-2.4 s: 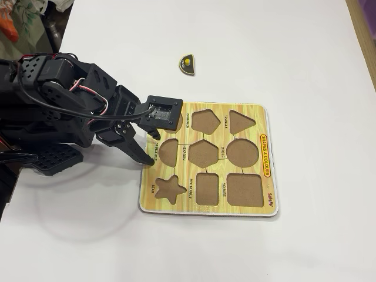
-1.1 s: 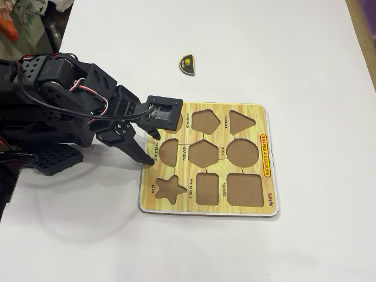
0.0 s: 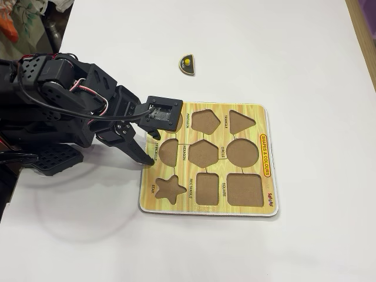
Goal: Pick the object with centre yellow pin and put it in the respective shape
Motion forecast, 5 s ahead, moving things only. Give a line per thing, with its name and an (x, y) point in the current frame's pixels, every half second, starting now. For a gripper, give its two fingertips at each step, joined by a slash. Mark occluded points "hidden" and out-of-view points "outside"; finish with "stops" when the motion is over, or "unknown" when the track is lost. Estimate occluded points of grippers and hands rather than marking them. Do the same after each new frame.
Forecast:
gripper: (161, 139)/(156, 160) (156, 134)/(151, 155) (172, 109)/(170, 131) (156, 77)/(157, 99) (159, 54)/(167, 71) (170, 41)/(181, 55) (183, 38)/(195, 50) (179, 52)/(191, 64) (182, 53)/(194, 64) (180, 55)/(192, 67) (178, 61)/(190, 72)

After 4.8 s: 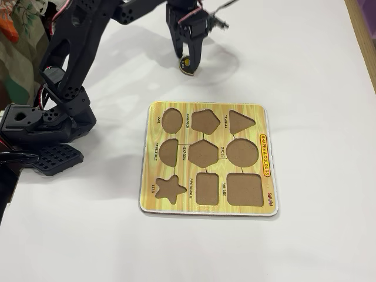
gripper: (179, 60)/(191, 71) (178, 61)/(187, 70) (186, 57)/(188, 59) (186, 57)/(189, 60) (189, 65)/(192, 68) (188, 64)/(190, 67) (185, 54)/(188, 57) (185, 55)/(188, 58) (188, 59)/(191, 62) (185, 58)/(188, 61) (177, 67)/(180, 70)

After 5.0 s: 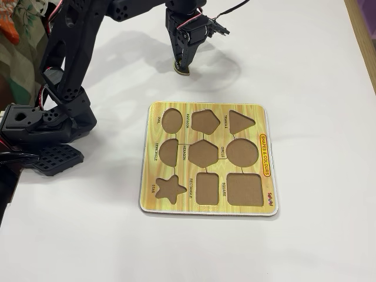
black semicircle piece with yellow pin: (182, 66) (182, 66) (182, 69) (183, 81) (167, 97) (148, 113) (146, 127) (147, 140) (150, 147) (154, 151) (159, 153)
gripper: (177, 67)/(180, 70) (177, 67)/(179, 69) (178, 67)/(180, 69) (180, 78)/(182, 80) (165, 97)/(166, 100) (143, 111)/(145, 114) (140, 126)/(141, 128) (145, 138)/(147, 141) (148, 144)/(149, 147) (151, 149)/(153, 152) (156, 149)/(158, 152)

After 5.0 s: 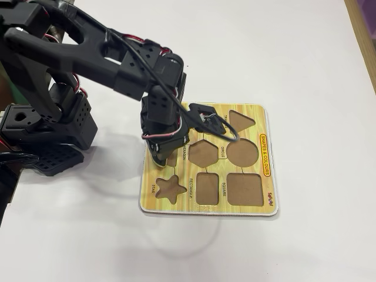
black semicircle piece with yellow pin: (159, 153) (160, 149) (168, 152) (168, 153) (170, 155) (170, 155) (170, 155) (170, 154) stops
gripper: (156, 149)/(158, 152) (157, 143)/(158, 146) (167, 147)/(168, 150) (167, 148)/(168, 151) (168, 150)/(169, 153) (167, 150)/(168, 153) (167, 150)/(168, 153) (167, 149)/(169, 152) stops

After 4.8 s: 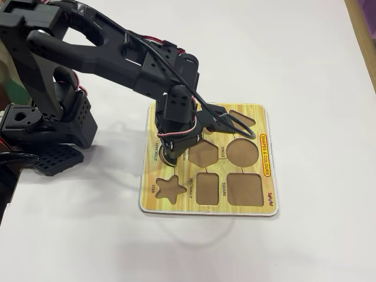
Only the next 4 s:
gripper: (167, 148)/(168, 151) (165, 147)/(171, 160) (165, 140)/(171, 155) (168, 121)/(170, 135) (167, 108)/(166, 124) (153, 109)/(150, 124) (153, 120)/(150, 135) (152, 138)/(149, 151) (154, 137)/(151, 151)

